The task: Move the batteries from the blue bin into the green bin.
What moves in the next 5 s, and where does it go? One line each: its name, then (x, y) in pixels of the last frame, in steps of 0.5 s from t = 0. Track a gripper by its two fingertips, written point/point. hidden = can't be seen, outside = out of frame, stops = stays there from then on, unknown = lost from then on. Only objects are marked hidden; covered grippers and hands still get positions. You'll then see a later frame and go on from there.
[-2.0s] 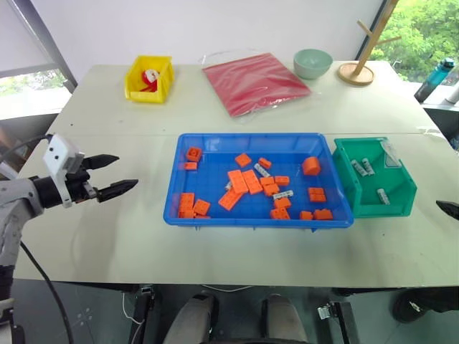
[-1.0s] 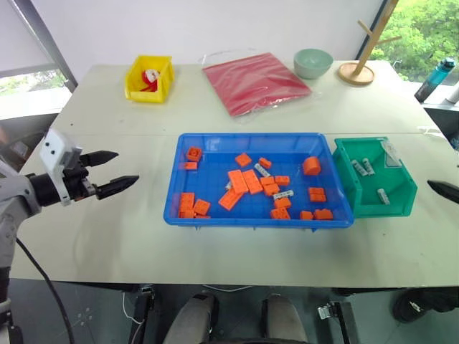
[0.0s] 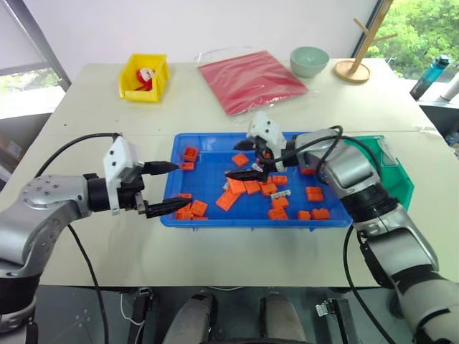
white battery: (228, 183) (227, 183) (227, 183) (223, 183) (222, 183) (219, 185) (242, 177) (360, 140) (366, 187) hidden hidden
long orange brick: (228, 198) (227, 199) (227, 198) (224, 197) (222, 196) (219, 200) (219, 202) (227, 201) stops
long orange brick: (235, 181) (240, 174) (240, 168) (238, 169) (237, 169) hidden hidden (246, 168) (244, 168) stops
left gripper: (179, 166)/(193, 200) (181, 170)/(196, 204) (185, 168)/(199, 201) (182, 169)/(198, 203) (176, 171)/(194, 204) (177, 167)/(195, 201) (179, 164)/(197, 196) (187, 162)/(202, 192) (192, 156)/(206, 187) stops
right gripper: (232, 148)/(224, 175) (235, 164)/(219, 191) (245, 159)/(232, 174) (235, 162)/(226, 177) (224, 171)/(222, 189) (218, 178)/(217, 191) (239, 174)/(237, 183) (356, 138)/(351, 144) (359, 155)/(340, 165) (260, 148)/(249, 168) (254, 158)/(239, 181)

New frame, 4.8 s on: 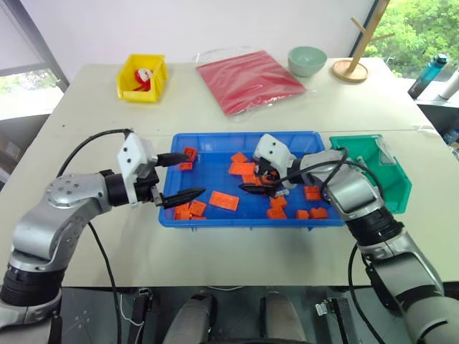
long orange brick: (242, 168) (243, 168) (223, 177) (202, 186) (198, 188) stops
right gripper: (253, 159)/(238, 186) (255, 157)/(240, 174) (256, 157)/(239, 177) (258, 157)/(238, 179) (265, 154)/(250, 177) (267, 148)/(258, 168) (265, 149)/(256, 168) (261, 154)/(250, 175) (258, 156)/(246, 177) (262, 152)/(248, 174) (267, 150)/(252, 171)

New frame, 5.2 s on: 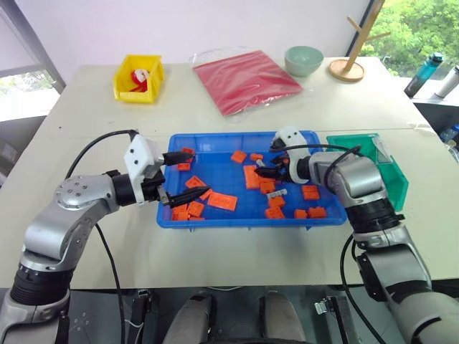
white battery: hidden hidden hidden hidden (364, 188) hidden hidden hidden hidden (356, 196) (358, 198)
white battery: (262, 166) (264, 166) (264, 166) (265, 166) (265, 166) (266, 166) (267, 165) (268, 165) (308, 172) (349, 179) (365, 180)
long orange brick: (251, 177) (254, 170) (255, 169) stops
small orange brick: (267, 178) (279, 178) (283, 178) (284, 178) stops
left gripper: (194, 156)/(209, 187) (191, 155)/(208, 186) (192, 152)/(208, 183) (197, 145)/(213, 177) (201, 140)/(216, 171) (198, 143)/(214, 175) (196, 146)/(212, 178) (194, 148)/(210, 181) (202, 153)/(215, 187) (210, 158)/(219, 193) (210, 163)/(219, 199)
right gripper: (269, 149)/(254, 170) (259, 157)/(256, 164) (283, 152)/(282, 156) (326, 140)/(324, 144) (357, 125)/(356, 129) (327, 135)/(323, 143) (297, 145)/(290, 157) (273, 153)/(265, 167) (317, 144)/(303, 157) (362, 136)/(341, 147) (313, 152)/(306, 172)

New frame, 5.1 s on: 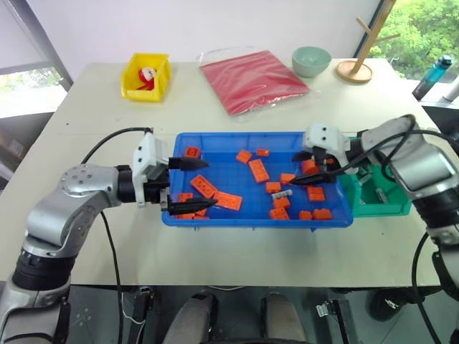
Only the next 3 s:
white battery: (282, 194) (279, 193) (280, 193) (279, 193) (281, 169) (366, 164) (367, 167)
left gripper: (209, 164)/(218, 201) (200, 163)/(212, 200) (199, 161)/(212, 198) (199, 158)/(212, 194) (198, 158)/(212, 195) (200, 161)/(214, 195) (171, 154)/(181, 187)
right gripper: (291, 159)/(289, 182) (292, 176)/(300, 198) (283, 179)/(293, 201) (281, 188)/(285, 197) (285, 166)/(285, 173) (373, 165)/(369, 173) (414, 169)/(401, 191)

